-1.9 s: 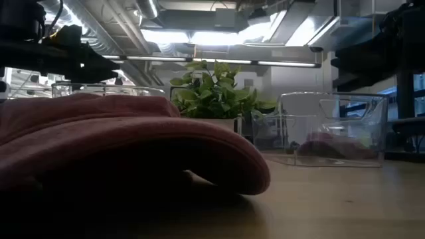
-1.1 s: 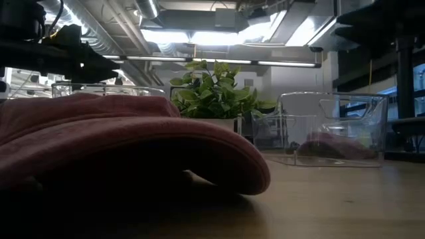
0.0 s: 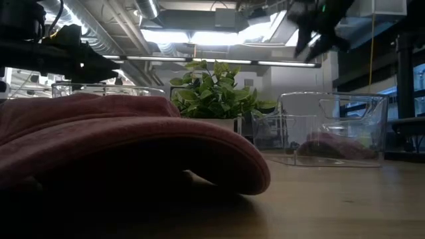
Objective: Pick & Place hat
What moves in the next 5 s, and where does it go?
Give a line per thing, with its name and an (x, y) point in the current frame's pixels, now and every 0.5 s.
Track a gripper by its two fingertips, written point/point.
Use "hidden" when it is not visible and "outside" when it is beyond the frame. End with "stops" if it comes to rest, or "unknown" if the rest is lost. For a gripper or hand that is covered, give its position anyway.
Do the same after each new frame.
red baseball cap: (335, 146) (335, 146) (335, 146) (334, 146) (331, 146) (329, 146) (317, 130) (307, 102) (297, 74) (287, 46) (290, 75)
robot's right gripper: (296, 62)/(306, 66) (317, 104)/(328, 105) (320, 123)/(332, 122) (320, 145)/(332, 144) (316, 159)/(324, 158) (318, 155)/(319, 155) (306, 110)/(306, 110) (301, 51)/(301, 51) (301, 25)/(301, 25) (291, 26)/(291, 27) (294, 51)/(294, 51)

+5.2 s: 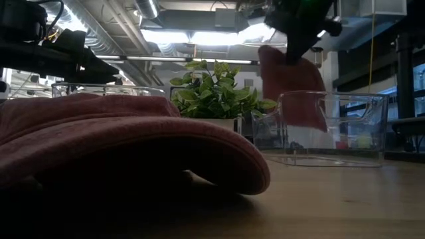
red baseball cap: (292, 88) (288, 107) (286, 118) stops
robot's left gripper: (117, 79)/(119, 74) (117, 79)/(119, 74) (117, 80)/(119, 74) (117, 79)/(119, 73) (119, 72)/(120, 64) (120, 62)/(120, 49) (120, 39)/(116, 21) (111, 17)/outside (43, 43)/(31, 24) (2, 89)/outside outside
robot's right gripper: (289, 64)/(289, 64) (279, 83)/(281, 83) (274, 90)/(284, 87) (265, 50)/(276, 52) (279, 24)/(286, 33) (290, 4)/(288, 27) (287, 1)/(284, 24) (286, 8)/(284, 29) (289, 16)/(287, 36) (293, 24)/(290, 42) (292, 23)/(291, 42)

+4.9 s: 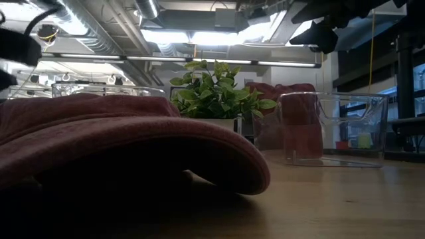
red baseball cap: (123, 147) (123, 147) (123, 147) (127, 148) (137, 151) (140, 153) stops
green baseball cap: hidden hidden hidden hidden hidden hidden (149, 54) (144, 81) (142, 89) (141, 106) (140, 109)
robot's left gripper: outside outside outside outside outside outside (145, 13)/(144, 12) (137, 41)/(137, 40) (140, 50)/(139, 50) (143, 67)/(143, 68) (143, 69)/(144, 70)
robot's right gripper: (292, 23)/(291, 42) (292, 23)/(291, 42) (293, 25)/(291, 43) (293, 27)/(291, 44) (293, 28)/(290, 44) (289, 28)/(289, 43) (284, 27)/(287, 41) (284, 28)/(287, 41) (283, 35)/(287, 47) (281, 40)/(285, 51) (281, 39)/(285, 51)

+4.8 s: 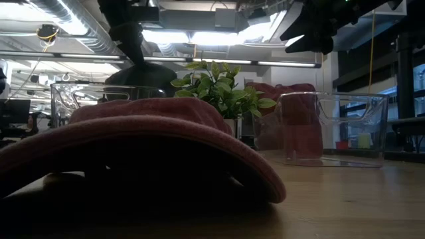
red baseball cap: (140, 153) (140, 153) (140, 153) (140, 153) (140, 153) (140, 153) (140, 153) (140, 153) (140, 153) (140, 153) (150, 159)
green baseball cap: (140, 109) (140, 109) (140, 109) (140, 109) (140, 109) (140, 109) (129, 109) (110, 109) stops
clear plastic bin: (109, 121) (109, 121) (109, 121) (109, 121) (109, 121) (109, 121) (104, 120) (92, 118) stops
robot's left gripper: (144, 70)/(144, 70) (144, 68)/(145, 70) (142, 64)/(144, 65) (158, 32)/(156, 22) (171, 2)/outside outside (157, 100)/(153, 88) (166, 126)/(169, 122) (158, 94)/(159, 85) (108, 60)/(86, 47) (117, 128)/(88, 131)
robot's right gripper: (281, 40)/(285, 51) (281, 39)/(285, 51) (281, 39)/(285, 51) (281, 38)/(285, 50) (282, 35)/(283, 48) (279, 44)/(280, 57) (278, 47)/(279, 60) (280, 49)/(281, 62) (281, 50)/(281, 61) (287, 59)/(287, 69) (287, 58)/(287, 69)

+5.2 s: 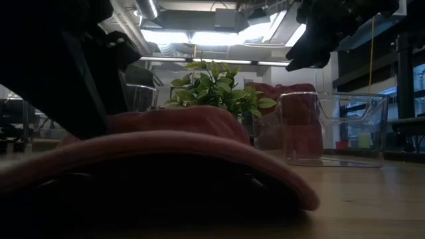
red baseball cap: (157, 163) (160, 163) (172, 96) (203, 11) (232, 8) (236, 18) (235, 19) (235, 19) (241, 25) (259, 38) (285, 44)
robot's left gripper: (122, 137)/(96, 141) (113, 138)/(93, 140) (102, 80)/(102, 80) outside (202, 4)/(202, 4) (205, 17)/(205, 17) (205, 17)/(205, 18) (205, 17)/(204, 18) (207, 14)/(204, 18) outside outside
robot's right gripper: (287, 58)/(287, 69) (287, 59)/(287, 69) (288, 50)/(287, 66) (283, 2)/(279, 32) outside/(265, 11) outside/(255, 18) outside/(242, 16) (239, 3)/(239, 5) (238, 3)/(238, 5) outside outside

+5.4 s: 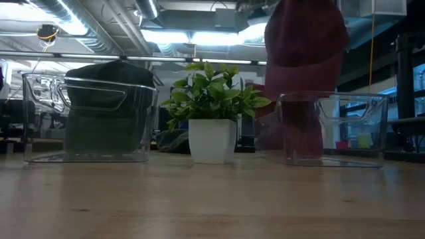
red baseball cap: (305, 49) (302, 49) (294, 67) (296, 99) (297, 109) (297, 115) stops
robot's left gripper: outside (212, 10)/(210, 11) (212, 10)/(210, 11) (212, 10)/(210, 11) (211, 15)/(210, 15) (210, 23)/(210, 24) (201, 51)/(204, 49) (199, 84)/(205, 80) (191, 119)/(199, 118) (183, 137)/(192, 138) (187, 141)/(191, 141)
robot's right gripper: outside/(296, 1) (301, 8)/(300, 8) (297, 24)/(295, 24) (296, 59)/(294, 58) (303, 76)/(296, 73) (302, 72)/(291, 66) (284, 11)/(278, 16) (284, 7)/(280, 15) stops

